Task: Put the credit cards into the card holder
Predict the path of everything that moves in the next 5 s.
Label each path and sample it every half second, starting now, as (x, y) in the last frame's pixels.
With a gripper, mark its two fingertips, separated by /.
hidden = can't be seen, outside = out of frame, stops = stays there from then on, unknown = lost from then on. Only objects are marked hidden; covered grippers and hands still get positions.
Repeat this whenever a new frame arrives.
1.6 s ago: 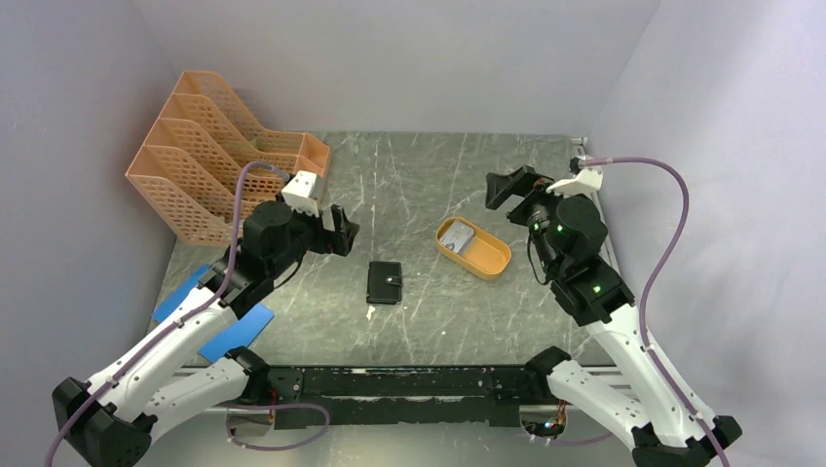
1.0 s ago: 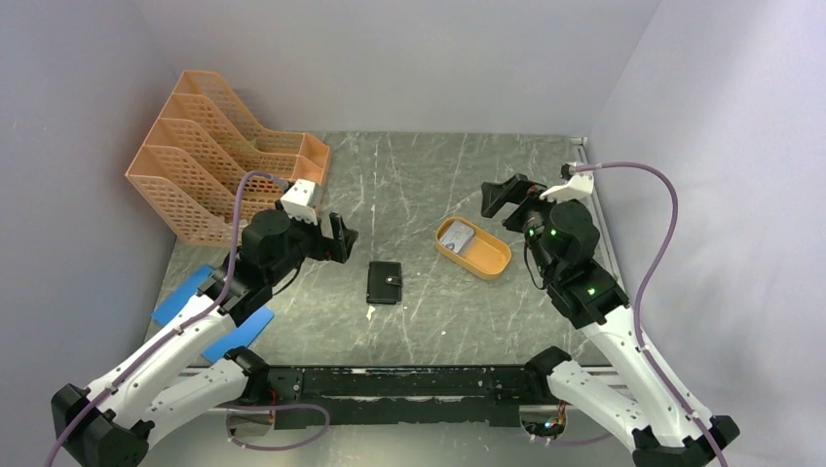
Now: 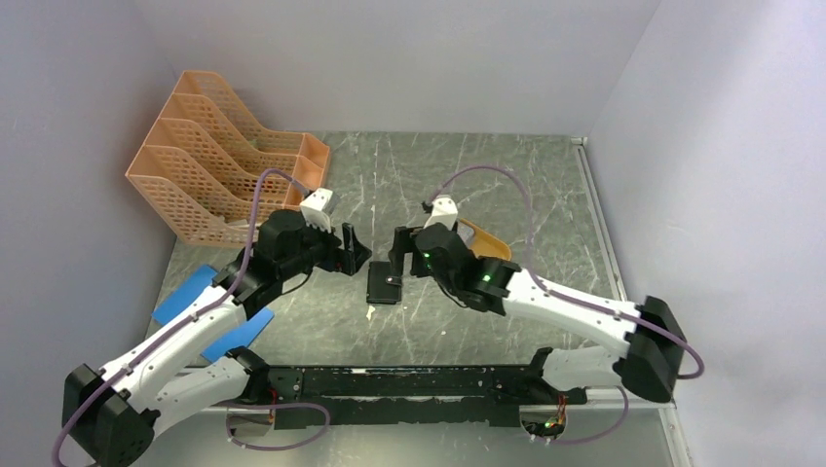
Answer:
robot's left gripper: (341, 242)/(369, 252) (354, 276)/(374, 276) (360, 289)/(378, 286) (365, 294)/(380, 292) (375, 298)/(386, 296) (373, 303)/(385, 302) (379, 283)/(388, 282) stops
robot's right gripper: (391, 252)/(425, 248) (386, 274)/(411, 273) (396, 282)/(412, 282) (395, 282)/(411, 282) (395, 285)/(408, 285) (403, 286)/(405, 286) (403, 286)/(405, 286) (406, 290)/(413, 289) (389, 278)/(408, 271) stops

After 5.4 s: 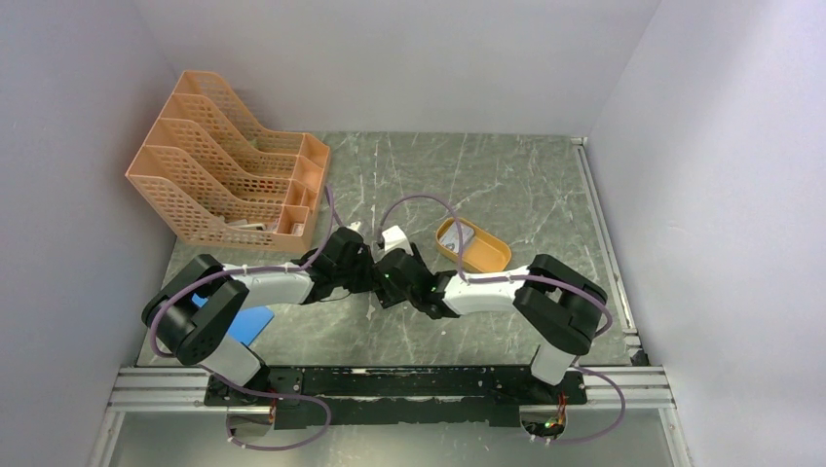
black card holder: (392, 285) (392, 285) (394, 284) (392, 284) (389, 287) (392, 296) (392, 298) (392, 298) (393, 298) (401, 298) (401, 299)
robot's left gripper: (384, 285)/(385, 285) (384, 284)/(385, 284) (385, 283)/(386, 283) (387, 283)/(387, 282) (377, 283)/(392, 281) (357, 287)/(381, 285) (354, 292)/(377, 291) (354, 293)/(376, 291) (354, 293)/(376, 292) (361, 291)/(385, 290) (382, 290)/(404, 291)
robot's right gripper: (390, 280)/(409, 269) (390, 276)/(398, 271) (396, 271)/(397, 271) (405, 268)/(405, 268) (404, 274)/(404, 274) (415, 295)/(419, 295) (410, 304)/(429, 305) (402, 296)/(421, 299) (410, 298)/(416, 299) (419, 288)/(420, 288) (413, 288)/(414, 288)

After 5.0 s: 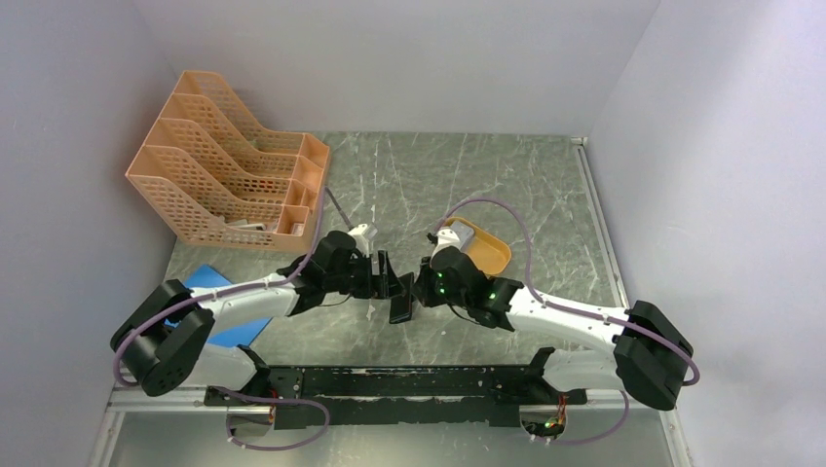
robot's left gripper: (382, 290)/(405, 291) (390, 284)/(411, 285) (389, 286)/(408, 287) (393, 287)/(401, 287) (389, 289)/(404, 290) (387, 290)/(402, 291) (398, 290)/(403, 290) (396, 296)/(405, 297) (403, 298)/(404, 298) (389, 296)/(390, 296) (383, 295)/(384, 295)
robot's right gripper: (413, 288)/(414, 288) (411, 289)/(412, 288) (410, 287)/(411, 287) (421, 291)/(422, 291) (427, 291)/(427, 291) (433, 293)/(434, 293) (442, 300)/(443, 300) (445, 304)/(446, 304) (446, 305)/(446, 305) (433, 296)/(451, 296) (398, 295)/(416, 295)

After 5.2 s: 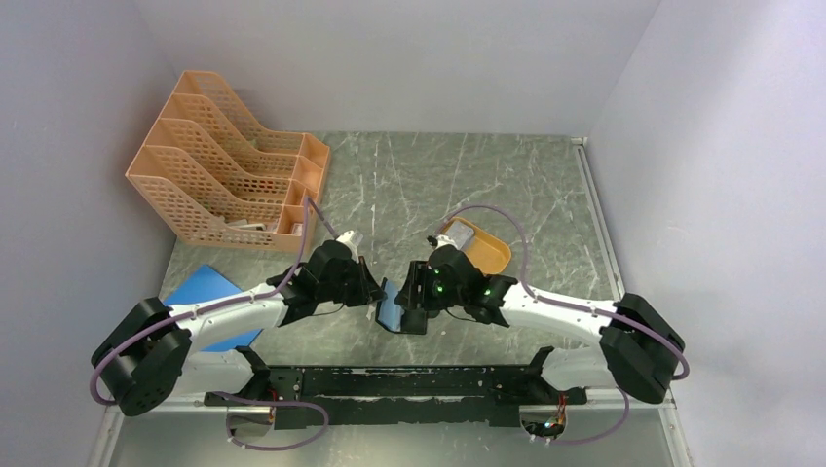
robot's left gripper: (384, 296)/(385, 296) (384, 294)/(385, 294) (382, 296)/(383, 296) (383, 295)/(390, 294) (386, 302)/(389, 302) (385, 292)/(403, 292) (388, 294)/(400, 295) (392, 294)/(393, 294) (380, 295)/(381, 295) stops
robot's right gripper: (396, 299)/(414, 299) (417, 305)/(427, 305) (398, 293)/(405, 293) (399, 313)/(404, 313) (402, 313)/(407, 313) (399, 310)/(407, 309) (396, 309)/(405, 308) (396, 309)/(405, 308) (396, 308)/(405, 308) (380, 299)/(394, 298) (382, 307)/(394, 306)

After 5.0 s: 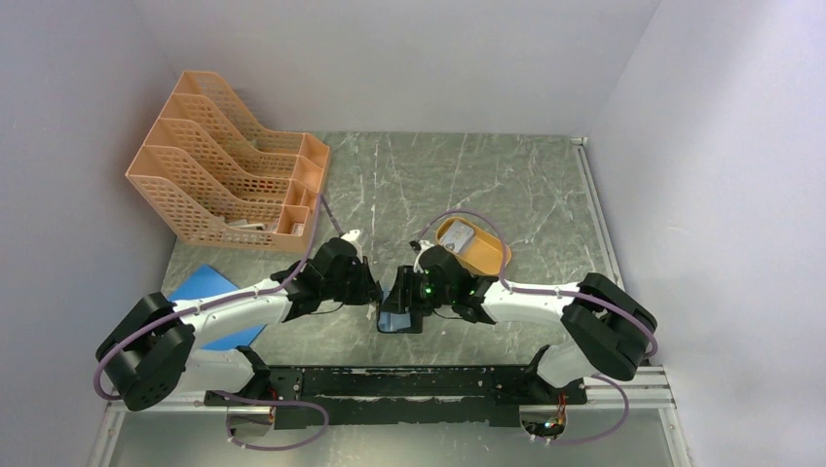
robot's left gripper: (380, 295)/(381, 295) (377, 296)/(378, 296) (367, 277)/(382, 278) (380, 296)/(388, 297) (373, 306)/(374, 306) (375, 305)/(376, 305) (373, 305)/(376, 305) (383, 299)/(392, 299) (377, 306)/(379, 306) stops
robot's right gripper: (382, 307)/(394, 306) (398, 311)/(399, 311) (399, 310)/(400, 310) (400, 311)/(400, 311) (409, 312)/(410, 312) (414, 310)/(422, 311) (416, 311)/(424, 312) (421, 305)/(432, 306) (383, 306)/(391, 306) (393, 313)/(399, 313) (398, 306)/(401, 306)

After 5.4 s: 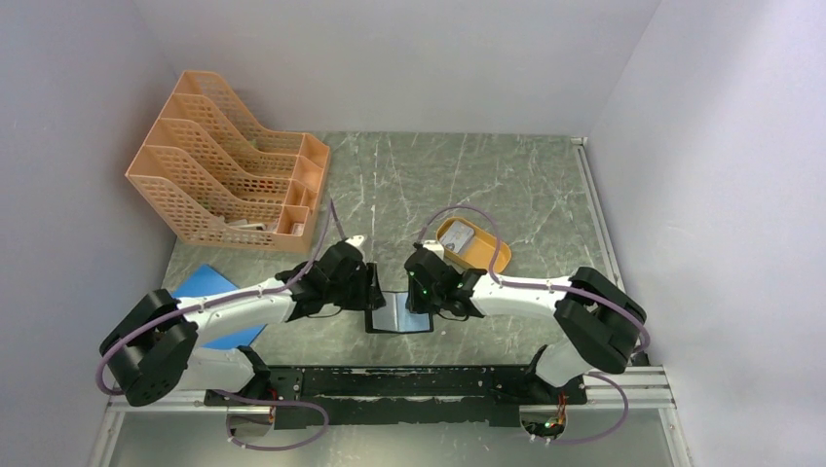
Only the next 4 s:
robot's left gripper: (368, 302)/(384, 303) (393, 297)/(409, 300) (375, 304)/(399, 309) (373, 303)/(395, 308) (375, 303)/(386, 306) (367, 305)/(392, 310) (367, 305)/(385, 309) (359, 304)/(380, 308) (388, 289)/(401, 292)

